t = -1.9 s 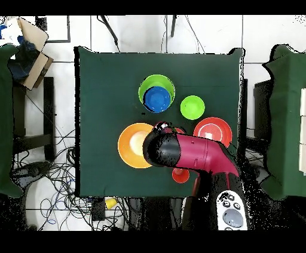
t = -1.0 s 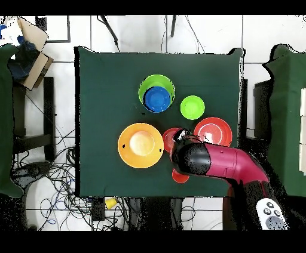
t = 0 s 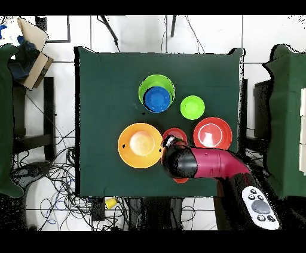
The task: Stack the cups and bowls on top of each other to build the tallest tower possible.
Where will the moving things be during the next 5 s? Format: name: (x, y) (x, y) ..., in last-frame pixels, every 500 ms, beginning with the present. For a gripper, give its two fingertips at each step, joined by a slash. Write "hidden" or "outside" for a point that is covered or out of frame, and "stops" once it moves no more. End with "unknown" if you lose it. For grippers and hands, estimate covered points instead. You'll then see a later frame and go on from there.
red cup: (181, 174) hidden hidden hidden hidden (180, 172) (179, 172) (180, 177) (181, 174) hidden (174, 158)
gripper: (171, 137)/(179, 142) (171, 144)/(180, 148) (169, 147)/(178, 151) (170, 154)/(179, 158) (168, 161)/(177, 164) (164, 166)/(173, 170) (164, 172)/(172, 176) (171, 177)/(171, 177) (173, 172)/(173, 172) (172, 164)/(172, 164) (166, 147)/(166, 147)

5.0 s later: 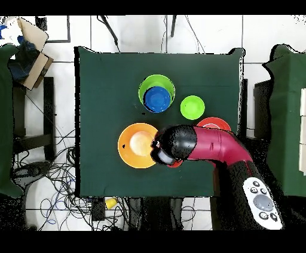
red cup: (174, 158) (166, 121) (162, 108) (160, 104) (159, 104) (159, 103) (156, 106) (153, 111) (150, 112) (148, 114) hidden
blue bowl: (157, 99) (157, 99) hidden hidden hidden (157, 99) (157, 99) hidden (156, 108) hidden (158, 107)
gripper: (166, 147)/(166, 147) (161, 114)/(161, 114) (155, 96)/(155, 96) (151, 95)/(151, 95) (152, 96)/(152, 96) (152, 95)/(152, 95) (149, 97)/(149, 97) (146, 104)/(146, 104) (144, 106)/(144, 106) (144, 107)/(144, 107) (147, 106)/(147, 106)

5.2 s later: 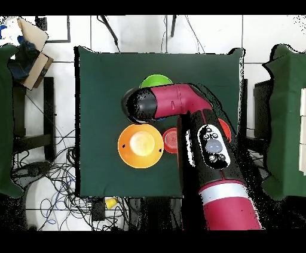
red cup: hidden hidden hidden hidden hidden (160, 112) (162, 112) (161, 111) (161, 109) (162, 106) (163, 102)
blue bowl: (158, 107) (158, 107) (158, 107) (158, 107) (159, 107) (160, 107) (161, 107) (161, 107) (162, 106) (162, 103) (163, 101)
gripper: (148, 104)/(148, 104) (149, 103)/(149, 103) (149, 102)/(149, 102) (149, 102)/(149, 102) (151, 104)/(151, 104) (152, 106)/(152, 106) (153, 106)/(153, 106) (152, 106)/(152, 106) (152, 102)/(152, 102) (152, 98)/(152, 98) (153, 95)/(153, 95)

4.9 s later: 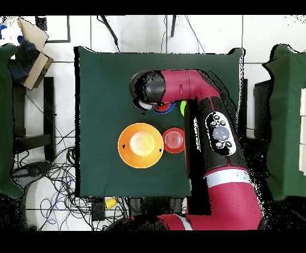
blue bowl: (163, 101) (163, 100) (163, 100) (164, 101) (161, 107) (161, 107) (161, 107) (161, 107) (160, 107) (159, 107) (159, 105)
gripper: (153, 95)/(153, 95) (153, 95)/(153, 95) (153, 95)/(153, 95) (148, 93)/(157, 97) (148, 93)/(157, 97) (148, 93)/(157, 97) (148, 93)/(157, 97) (147, 92)/(156, 97) (146, 92)/(155, 96) (143, 90)/(152, 95) (148, 84)/(157, 88)

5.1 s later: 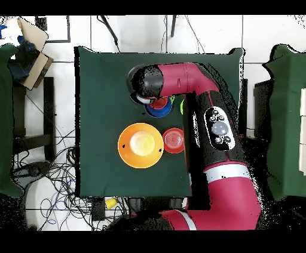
red cup: (159, 100) (166, 97) (163, 96) (161, 96) (162, 98) (164, 110) (163, 113) stops
gripper: (147, 85)/(156, 89) (153, 82)/(162, 86) (150, 83)/(159, 87) (147, 82)/(156, 87) (147, 81)/(156, 86) (149, 78)/(158, 83) (150, 75)/(160, 80) (151, 75)/(162, 80) (150, 81)/(160, 86) (144, 92)/(154, 96) (143, 94)/(153, 99)

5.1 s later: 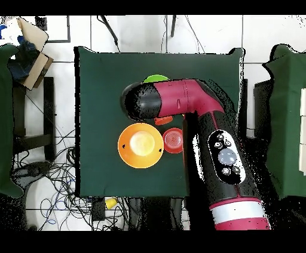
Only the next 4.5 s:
gripper: (144, 94)/(154, 99) (150, 94)/(160, 97) (152, 94)/(162, 97) (150, 92)/(160, 95) (150, 91)/(160, 94) (154, 98)/(164, 101) (156, 111)/(166, 115) (155, 117)/(165, 120) (152, 110)/(162, 113) (151, 106)/(161, 109)

